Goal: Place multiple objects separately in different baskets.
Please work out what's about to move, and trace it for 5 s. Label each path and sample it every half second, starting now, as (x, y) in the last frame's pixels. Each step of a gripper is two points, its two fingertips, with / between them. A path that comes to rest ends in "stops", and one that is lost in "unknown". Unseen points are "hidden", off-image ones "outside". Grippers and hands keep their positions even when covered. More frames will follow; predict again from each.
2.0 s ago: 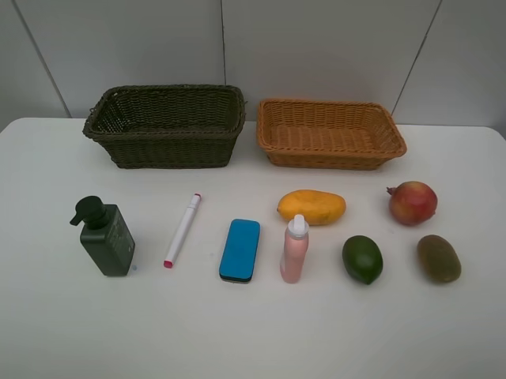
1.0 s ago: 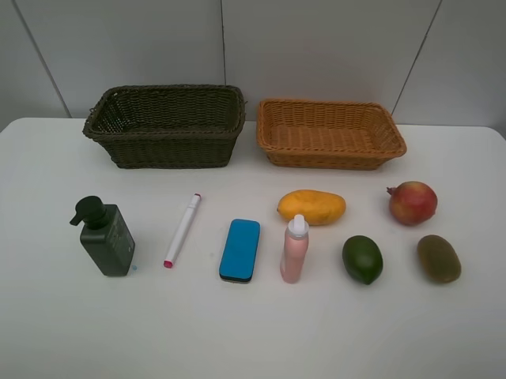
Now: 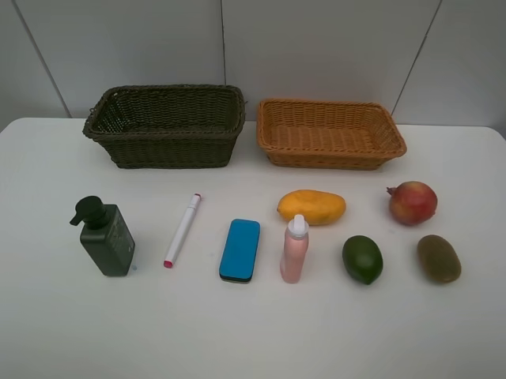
right gripper: outside outside outside (471, 180)/(497, 159) (433, 203)/(463, 181) (419, 209)/(449, 186) (405, 215)/(435, 191) (394, 219)/(427, 195) stops

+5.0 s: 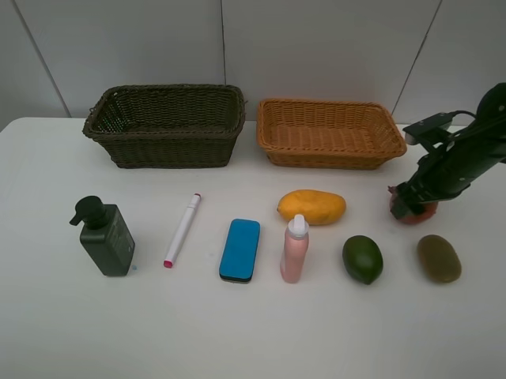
red pomegranate: (414, 203) (415, 204) (423, 176) (410, 130) (379, 103) (368, 117) (368, 112) (368, 115) (368, 120) (368, 126) (367, 126)
right gripper: (395, 216)/(426, 195) (395, 217)/(427, 196) (401, 189)/(437, 169) (388, 141)/(425, 124) (359, 112)/(391, 97) (350, 125)/(380, 111) (350, 120)/(381, 106) (350, 118)/(382, 104) (349, 117)/(383, 104) (349, 116)/(385, 103) (362, 119)/(403, 108)

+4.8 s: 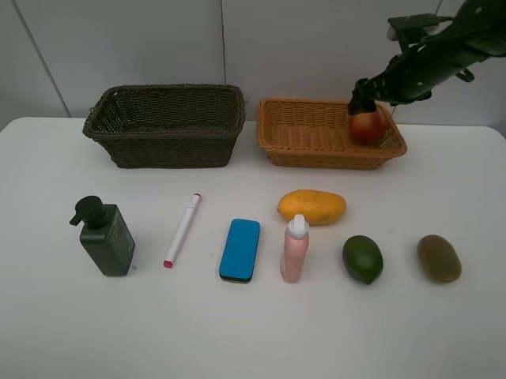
brown kiwi: (439, 258) (439, 258) (439, 258) (439, 258) (439, 258) (439, 258) (439, 258) (438, 258) (436, 259) (435, 259) (435, 246)
right gripper: (351, 112)/(389, 100) (375, 127)/(417, 117) (407, 182)/(459, 166) (417, 222)/(473, 208) (415, 253)/(470, 242) (411, 267)/(466, 256) (406, 274)/(463, 262) (407, 274)/(462, 262) (411, 273)/(458, 263) (414, 273)/(457, 262) (414, 259)/(458, 248)

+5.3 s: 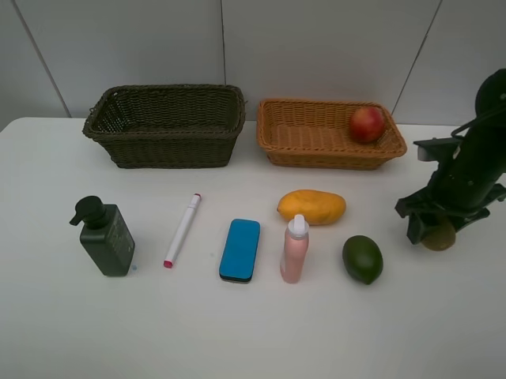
brown kiwi: (435, 228) (414, 155) (391, 110) (364, 108) (352, 111) (349, 116) (345, 122) (323, 121) (314, 136) (309, 134) (309, 136)
right gripper: (413, 242)/(457, 230) (393, 164)/(434, 154) (372, 116)/(409, 108) (346, 114)/(381, 107) (335, 117)/(369, 110) (332, 123)/(365, 115) (329, 129)/(362, 121) (323, 132)/(359, 126) (320, 133)/(358, 128) (327, 125)/(364, 119) (343, 132)/(381, 122)

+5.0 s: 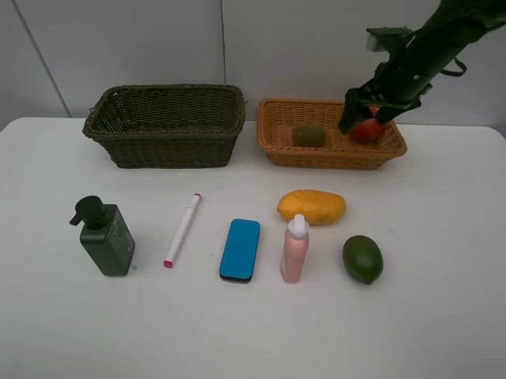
dark green lime: (362, 259) (362, 259) (362, 259) (362, 259) (363, 260) (364, 259) (368, 259) (374, 259) (374, 259) (372, 247) (368, 223)
right gripper: (343, 132)/(381, 122) (357, 173)/(401, 165) (352, 214)/(399, 205) (342, 237)/(393, 233) (342, 254)/(395, 254) (342, 262)/(396, 265) (346, 262)/(395, 263) (352, 263)/(393, 261) (352, 263)/(393, 261) (349, 252)/(392, 249) (345, 228)/(389, 224)

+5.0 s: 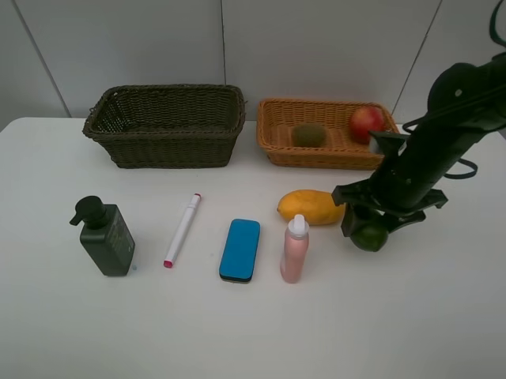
dark green lime: (368, 229) (360, 154) (353, 108) (342, 107) (340, 121) (340, 130) (337, 134) stops
right gripper: (345, 235)/(390, 231) (338, 159)/(381, 154) (333, 112)/(372, 107) (326, 112)/(360, 107) (325, 124)/(358, 118) (327, 124)/(362, 120) (324, 126)/(363, 121) (327, 117)/(367, 110) (320, 135)/(350, 124) (313, 160)/(332, 142) (308, 170)/(324, 148)

